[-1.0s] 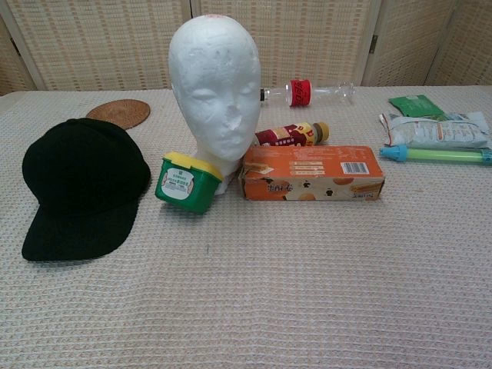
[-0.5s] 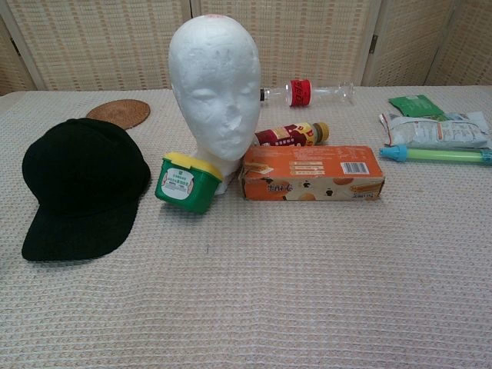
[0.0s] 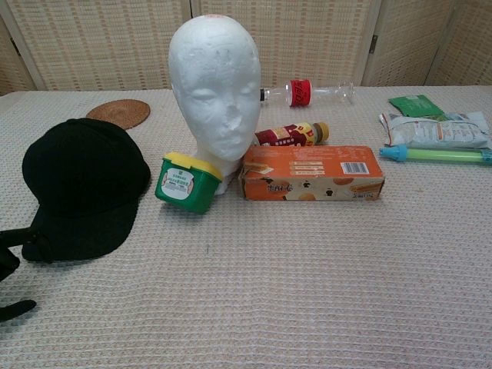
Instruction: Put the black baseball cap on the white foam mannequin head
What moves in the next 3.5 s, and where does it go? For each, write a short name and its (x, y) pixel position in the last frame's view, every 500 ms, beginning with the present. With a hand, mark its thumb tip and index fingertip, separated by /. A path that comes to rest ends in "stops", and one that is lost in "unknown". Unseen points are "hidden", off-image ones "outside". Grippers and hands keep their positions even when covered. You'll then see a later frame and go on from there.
black baseball cap: (84, 188) (84, 188) (84, 188) (79, 167) (67, 88) (116, 8) (197, 14) (211, 64)
five-fingered robot hand: (35, 304)/(51, 258) (66, 272)/(74, 237) (77, 248)/(79, 234) (55, 209)/(59, 195) (35, 87)/(42, 73) (90, 3)/(98, 0) (180, 27)/(187, 18) (199, 106)/(204, 89)

